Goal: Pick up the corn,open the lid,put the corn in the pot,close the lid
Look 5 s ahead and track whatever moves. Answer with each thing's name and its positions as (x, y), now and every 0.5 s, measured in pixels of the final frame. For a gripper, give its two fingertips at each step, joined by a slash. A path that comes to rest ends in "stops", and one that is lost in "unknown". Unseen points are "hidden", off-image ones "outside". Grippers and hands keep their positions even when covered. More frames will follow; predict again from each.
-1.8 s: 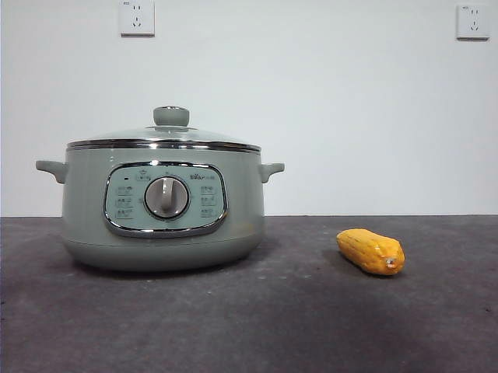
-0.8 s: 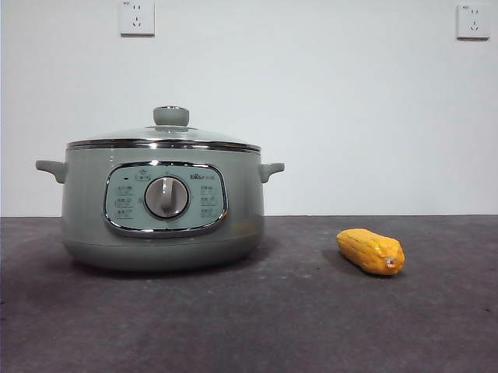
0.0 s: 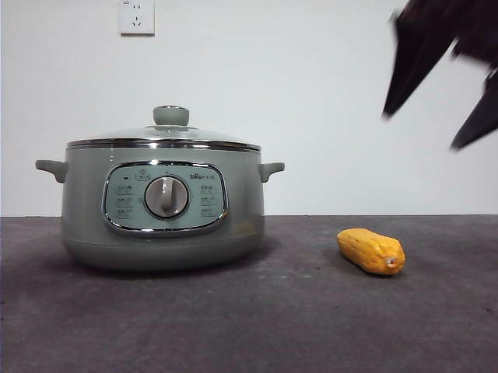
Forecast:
yellow corn cob: (370, 251) (370, 251) (372, 252) (376, 226) (391, 105) (445, 41) (479, 0) (479, 0) hidden (370, 2) (242, 39)
glass pot lid with knob: (165, 135) (165, 135) (165, 135) (165, 135) (165, 135) (165, 135) (165, 135) (164, 134) (154, 75) hidden hidden
left gripper: outside outside outside (31, 21)/(20, 0) (93, 32)/(103, 0) (129, 89)/(162, 71) (154, 123)/(194, 117) (157, 121)/(185, 117) (142, 55)/(174, 51) outside outside
right gripper: (386, 117)/(454, 148) (355, 190)/(413, 204) (341, 237)/(380, 238) (350, 211)/(369, 209) (366, 90)/(387, 89) outside outside outside outside outside (230, 15)/(251, 23)

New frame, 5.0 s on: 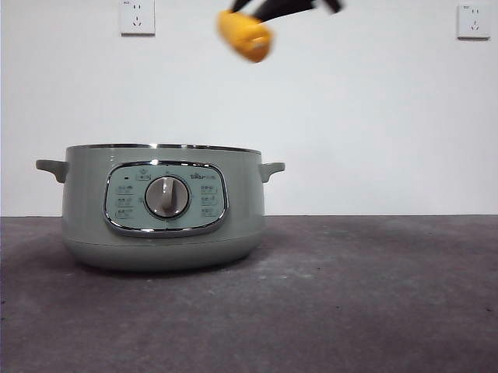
yellow corn cob: (244, 36) (192, 106) hidden hidden hidden hidden hidden hidden hidden hidden hidden
glass pot lid with knob: hidden hidden hidden hidden hidden hidden hidden hidden (109, 37) (155, 97) (159, 117)
left gripper: outside outside outside outside outside outside outside outside (100, 11)/(135, 7) (146, 77)/(176, 71) (152, 100)/(181, 96)
right gripper: (232, 12)/(254, 20) (181, 86)/(199, 92) (166, 153)/(185, 156) (166, 172)/(184, 174) (159, 181)/(193, 183) (155, 163)/(200, 166) (200, 88)/(242, 93) (255, 9)/(295, 16) outside outside outside

